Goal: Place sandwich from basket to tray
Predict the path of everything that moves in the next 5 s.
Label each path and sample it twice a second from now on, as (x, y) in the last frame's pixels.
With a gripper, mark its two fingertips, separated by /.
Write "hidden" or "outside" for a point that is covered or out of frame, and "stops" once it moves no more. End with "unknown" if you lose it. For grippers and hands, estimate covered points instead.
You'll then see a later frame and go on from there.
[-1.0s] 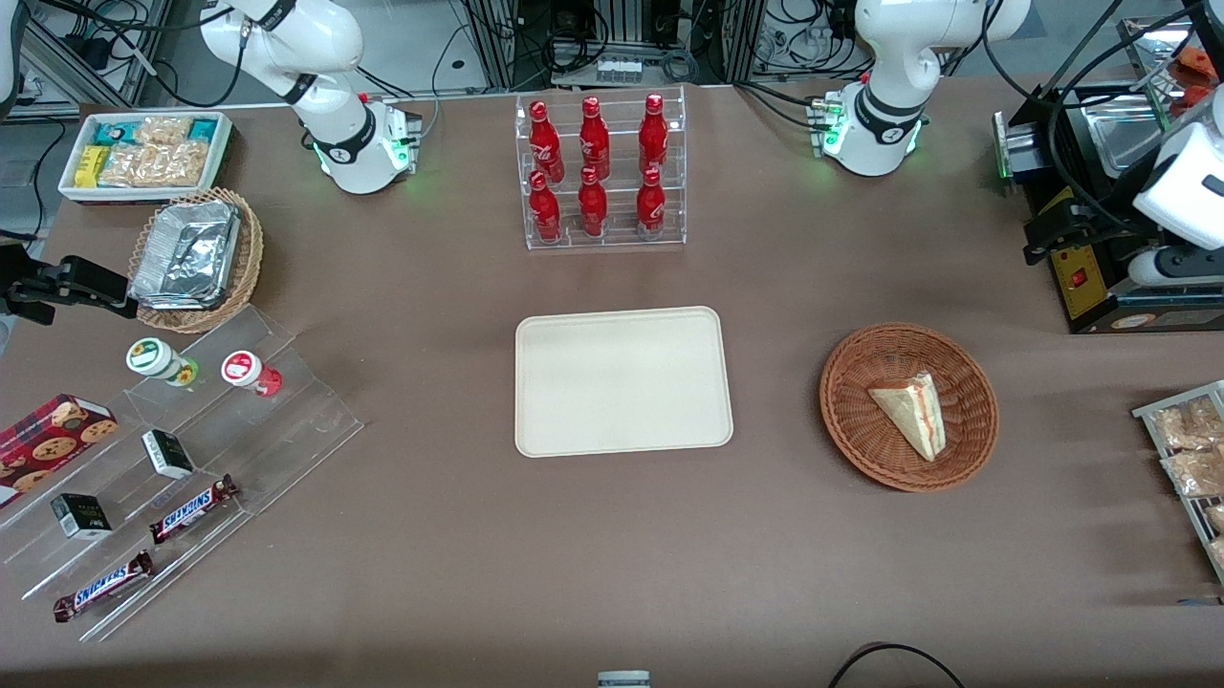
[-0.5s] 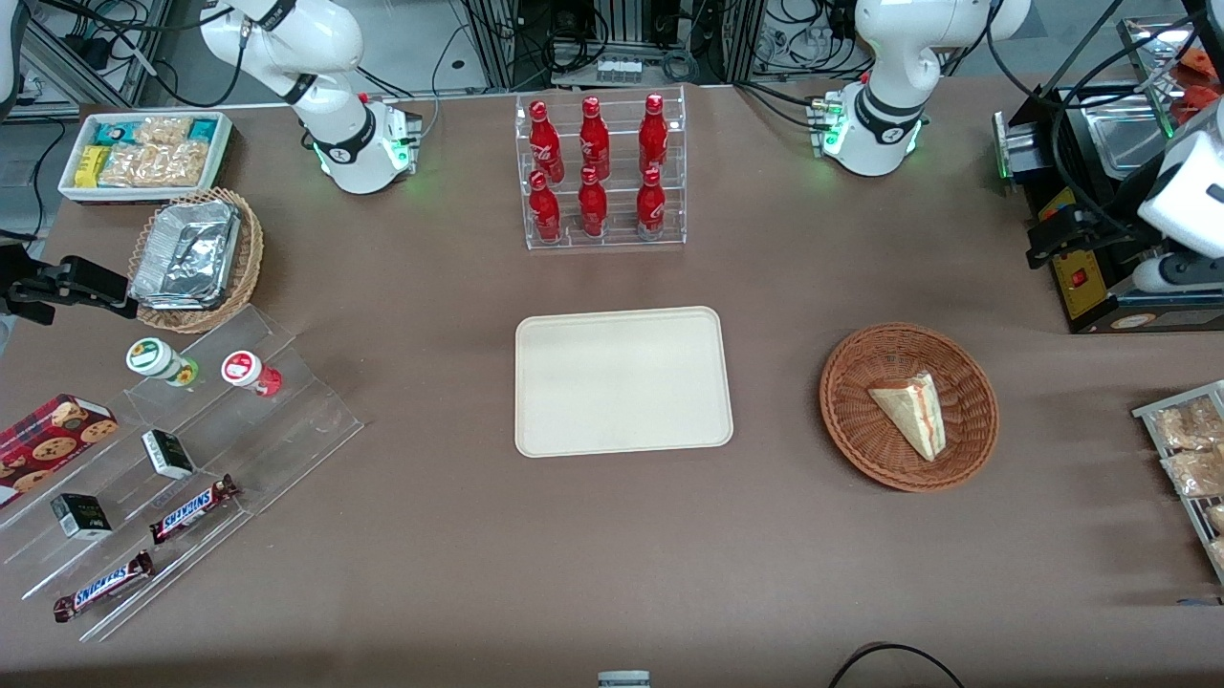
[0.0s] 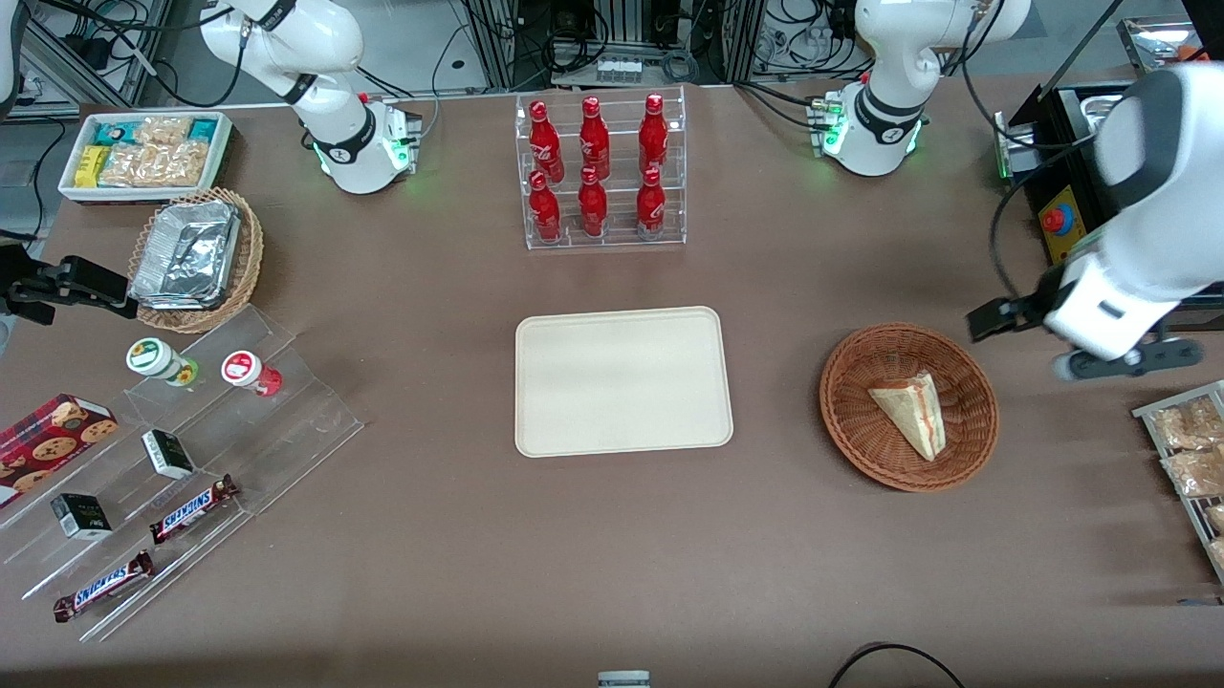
triangular sandwich: (912, 413) (912, 413) (912, 413) (912, 413) (912, 413) (912, 413) (912, 415) (908, 415) (852, 392) (763, 376) (688, 364)
gripper: (976, 335)/(1045, 325) (927, 368)/(982, 348) (908, 373)/(957, 351) (900, 388)/(947, 366) (897, 398)/(942, 376) (896, 405)/(934, 386) (909, 402)/(919, 397) (907, 396)/(915, 393) (851, 367)/(860, 365) (763, 344)/(773, 343) (676, 330)/(685, 329)

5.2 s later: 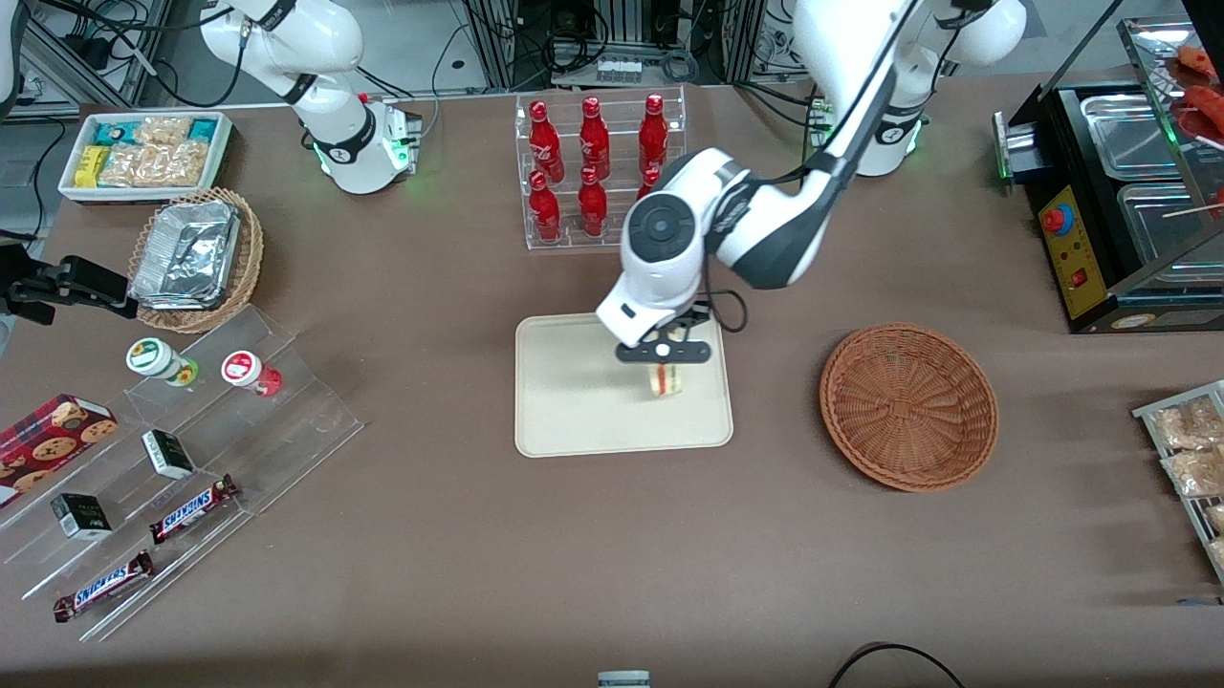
triangular sandwich: (664, 361) (640, 364) (617, 367) stops
gripper: (660, 330)/(669, 330) (621, 344)/(629, 344) (614, 346)/(622, 346) (604, 343)/(629, 344) (595, 350)/(648, 348) (666, 346)/(726, 333) (781, 312)/(848, 300) (871, 290)/(941, 284) (940, 268)/(1015, 267) (996, 258)/(1072, 255) (981, 268)/(1056, 266)

